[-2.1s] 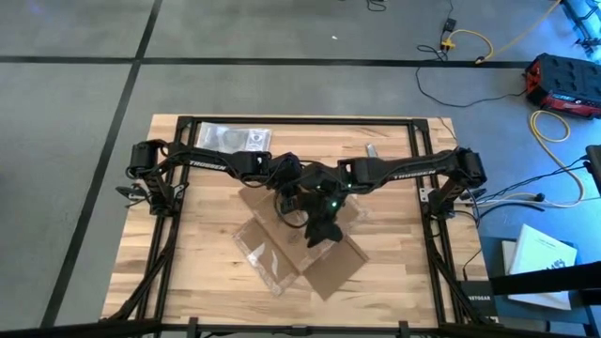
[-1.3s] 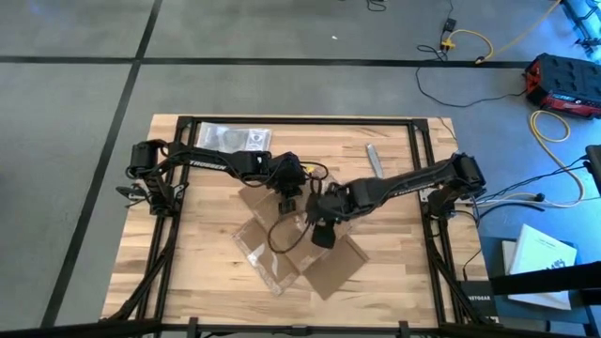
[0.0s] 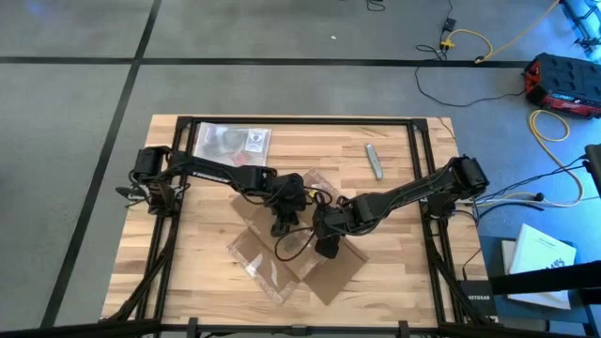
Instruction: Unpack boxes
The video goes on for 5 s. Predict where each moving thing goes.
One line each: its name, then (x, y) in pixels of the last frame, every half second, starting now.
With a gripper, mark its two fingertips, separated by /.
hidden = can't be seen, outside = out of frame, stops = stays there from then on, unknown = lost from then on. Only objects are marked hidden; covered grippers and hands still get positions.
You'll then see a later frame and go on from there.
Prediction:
brown cardboard box: (300, 234) (298, 237) (297, 241) (296, 241) (295, 243) (294, 245) (293, 247) (293, 249) (293, 253) (294, 256) (296, 258)
robot's left gripper: (296, 226)/(296, 226) (292, 234)/(292, 234) (297, 236)/(296, 237) (299, 231)/(296, 241) (292, 239)/(288, 250) (290, 244)/(286, 256) (285, 251)/(281, 263) (287, 254)/(283, 264) (288, 259)/(285, 269) (285, 263)/(282, 273) (285, 271)/(282, 279)

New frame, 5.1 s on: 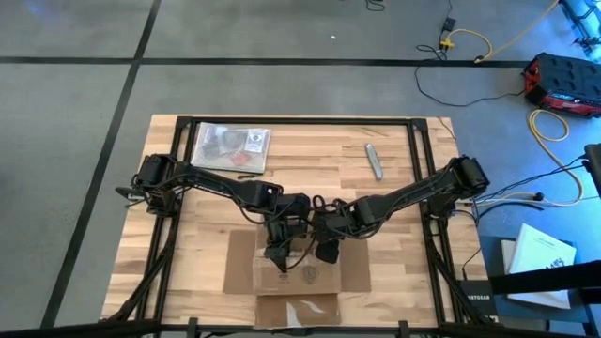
brown cardboard box: (297, 258) (298, 260) (300, 263) (302, 264) (303, 264) (303, 264) (305, 262) (305, 262) (306, 262) stops
robot's right gripper: (321, 237)/(324, 228) (323, 238)/(326, 229) (324, 239)/(326, 230) (325, 240)/(327, 231) (326, 239)/(328, 230) (325, 239)/(328, 231) (327, 232)/(327, 232) (329, 237)/(329, 237) (338, 245)/(338, 244) (352, 251)/(352, 251) (357, 249)/(357, 249)

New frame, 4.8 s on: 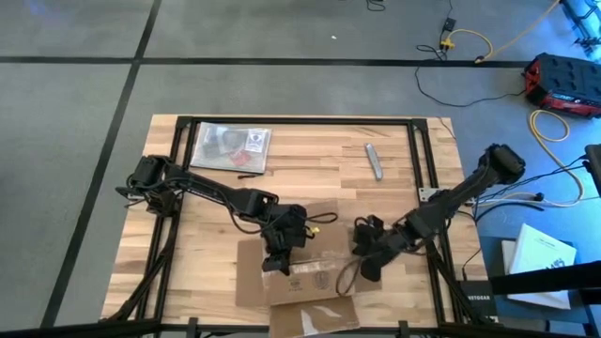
robot's left gripper: (288, 275)/(288, 275) (290, 273)/(290, 273) (288, 274)/(288, 274) (289, 275)/(289, 275) (285, 281)/(285, 281) (286, 276)/(286, 276) (292, 268)/(289, 275) (296, 264)/(293, 273) (298, 262)/(294, 272) (319, 245)/(315, 253) (319, 249)/(315, 257)
robot's right gripper: (353, 253)/(353, 253) (346, 250)/(346, 250) (338, 257)/(338, 257) (336, 256)/(336, 256) (337, 260)/(337, 260) (338, 260)/(338, 256) (333, 260)/(333, 245) (328, 266)/(329, 250) (333, 287)/(332, 274) (339, 296)/(339, 294) (337, 291)/(337, 290)

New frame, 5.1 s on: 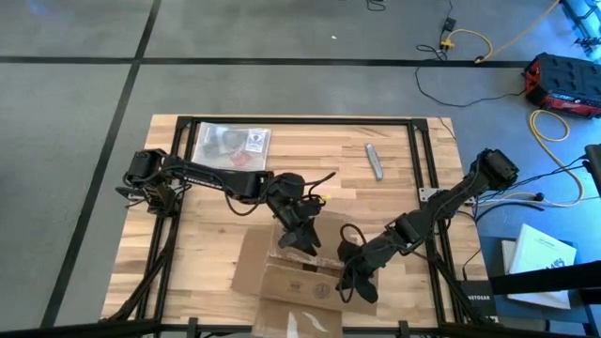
brown cardboard box: (305, 269) (304, 267) (302, 260) (300, 250) (299, 247) (299, 250) (302, 254) (306, 257) (306, 257) (309, 256) (316, 246)
robot's right gripper: (336, 289)/(336, 289) (336, 289)/(336, 289) (328, 278)/(328, 278) (320, 265)/(320, 265) (317, 262)/(317, 262) (318, 265)/(318, 265) (324, 272)/(324, 272) (330, 276)/(330, 276) (330, 276)/(330, 276) (332, 276)/(332, 276) (332, 263)/(332, 263)

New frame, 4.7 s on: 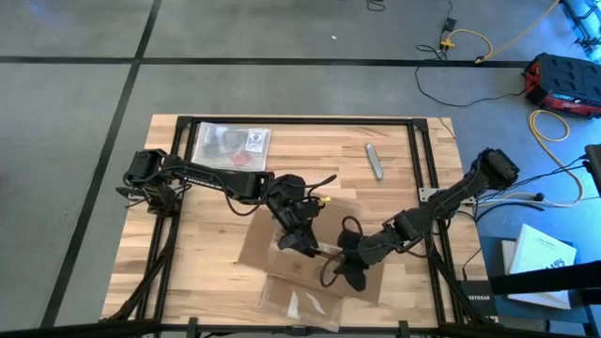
brown cardboard box: (311, 255) (320, 240) (323, 232) (327, 223) stops
robot's left gripper: (317, 249)/(313, 257) (317, 249)/(313, 257) (318, 248)/(313, 257) (318, 249)/(314, 257) (316, 251)/(313, 259) (322, 240)/(318, 253) (327, 202)/(326, 217) (332, 184)/(335, 196) (337, 190)/(341, 201) (325, 185)/(332, 195) (324, 193)/(330, 203)
robot's right gripper: (335, 274)/(335, 274) (332, 254)/(332, 254) (333, 241)/(333, 241) (334, 237)/(334, 237) (330, 238)/(336, 237) (321, 236)/(335, 230) (329, 214)/(343, 209) (349, 207)/(364, 200) (362, 213)/(375, 203) (361, 220)/(372, 207) (353, 231)/(362, 214)

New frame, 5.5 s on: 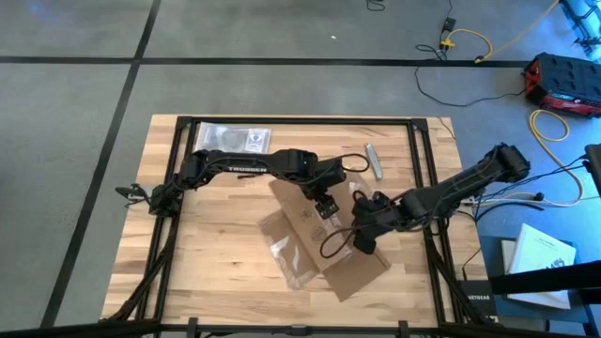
brown cardboard box: (323, 228) (316, 234) (314, 237) (313, 239) (310, 243) (309, 242) (308, 240) (307, 237) (306, 235) stops
robot's left gripper: (323, 196)/(329, 206) (305, 211)/(312, 221) (303, 213)/(310, 223) (302, 216)/(308, 226) (297, 229)/(304, 239) (283, 247)/(289, 258) (277, 257)/(281, 271) (276, 247)/(277, 262) (276, 240)/(277, 254) (275, 230)/(278, 244) (266, 206)/(270, 221)
robot's right gripper: (353, 233)/(359, 218) (355, 229)/(357, 223) (347, 235)/(347, 231) (346, 246)/(345, 246) (344, 247)/(344, 247) (342, 241)/(342, 241) (341, 238)/(341, 238) (341, 236)/(341, 236) (337, 236)/(337, 235) (318, 233)/(322, 215) (298, 237)/(302, 211)

